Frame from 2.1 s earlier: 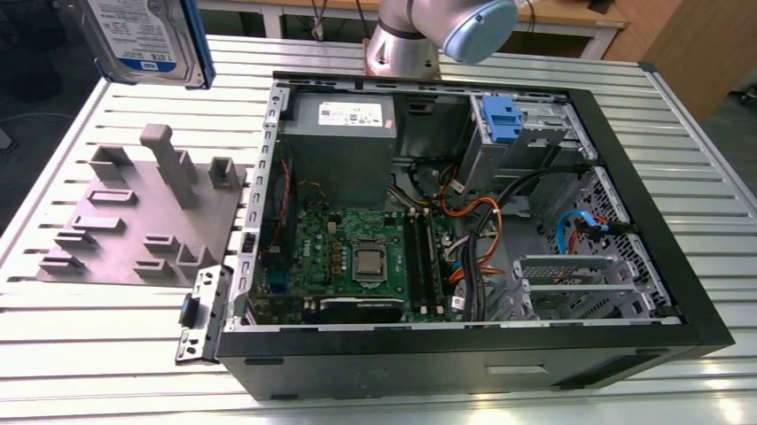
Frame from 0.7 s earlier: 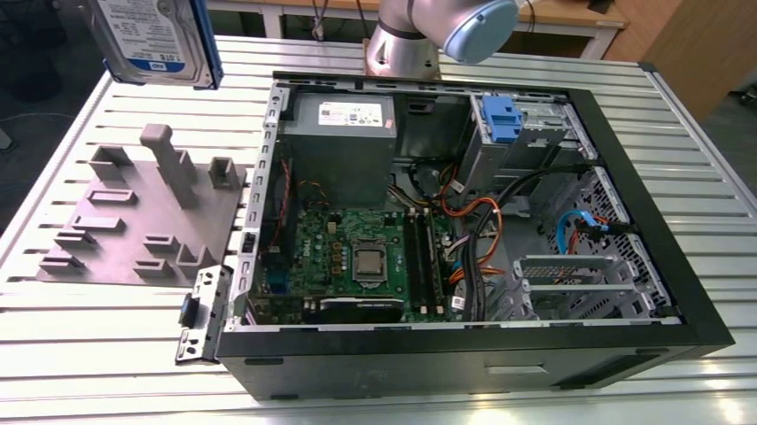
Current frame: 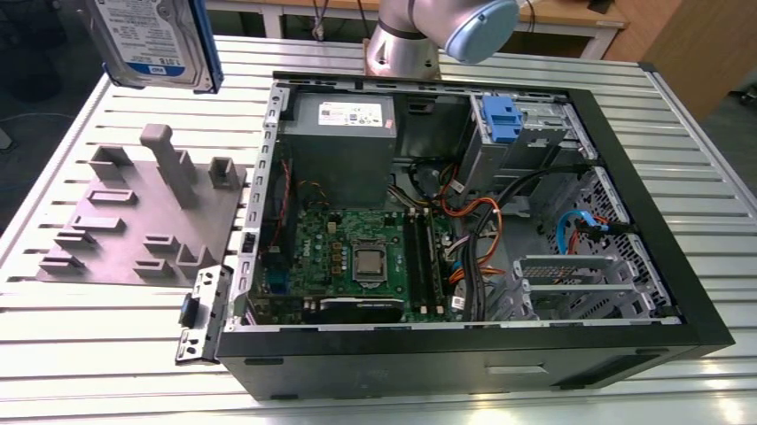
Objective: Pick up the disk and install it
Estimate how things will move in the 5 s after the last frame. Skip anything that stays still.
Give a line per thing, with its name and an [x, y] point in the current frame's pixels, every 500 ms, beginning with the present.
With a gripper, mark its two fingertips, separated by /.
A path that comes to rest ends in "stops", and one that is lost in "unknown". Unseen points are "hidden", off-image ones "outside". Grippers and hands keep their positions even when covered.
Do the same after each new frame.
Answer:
hard disk in blue caddy: [148, 33] [149, 35] [151, 35] [154, 35] [157, 35] [160, 35] [163, 35] [165, 36] stops

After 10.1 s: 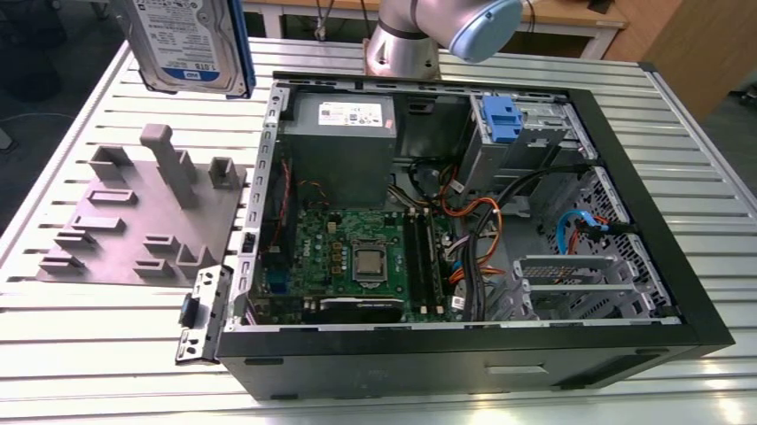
hard disk in blue caddy: [183, 37] [183, 37] [183, 37] [183, 37] [182, 40] [181, 45] [197, 46] [213, 48] [221, 48] stops

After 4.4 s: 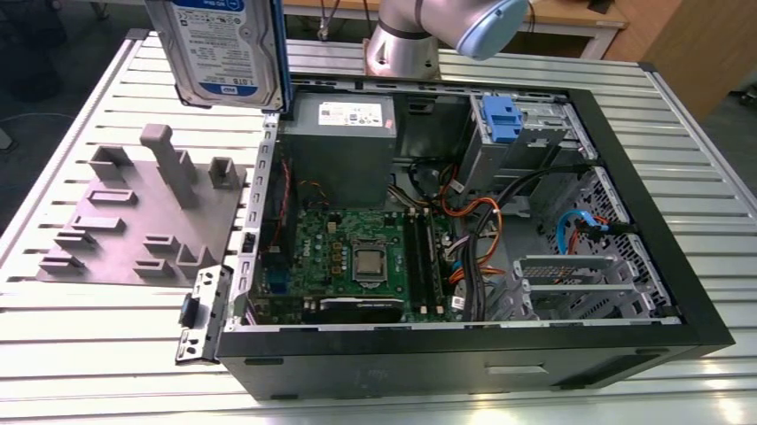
hard disk in blue caddy: [221, 48] [221, 48] [225, 49] [236, 52] [247, 54] [258, 57] [259, 63] [259, 69] [267, 75] [290, 76] [315, 78]
gripper: outside outside outside/[166, 0] outside/[166, 6] outside/[189, 9] outside/[212, 12] [220, 3]/[211, 19] [219, 11]/[209, 27] [229, 18]/[219, 34] [253, 21]/[245, 38] [279, 24]/[273, 41]

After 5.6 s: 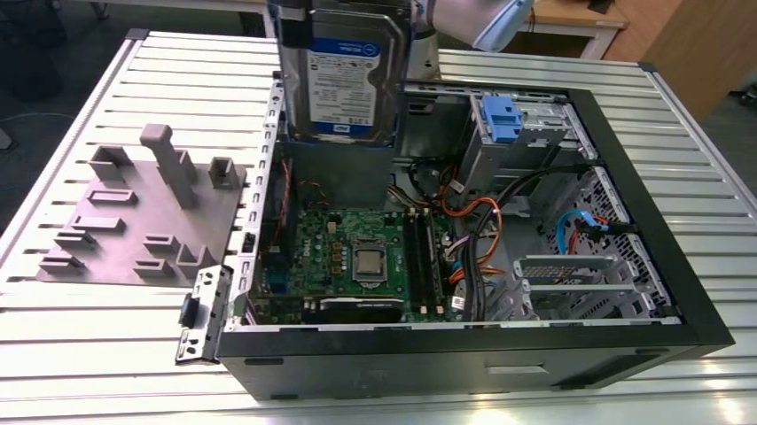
hard disk in blue caddy: [343, 80] [364, 81] [382, 81] [383, 81] [383, 81] [383, 81] [396, 81] [406, 83] [417, 86] [427, 90] [428, 91]
gripper: [308, 27]/[303, 44] [331, 30]/[327, 46] [347, 31]/[344, 48] [348, 32]/[345, 48] [348, 32]/[345, 48] [348, 32]/[346, 49] [362, 33]/[361, 49] [374, 33]/[373, 50] [380, 37]/[379, 54] [391, 41]/[391, 59] [393, 42]/[393, 60]

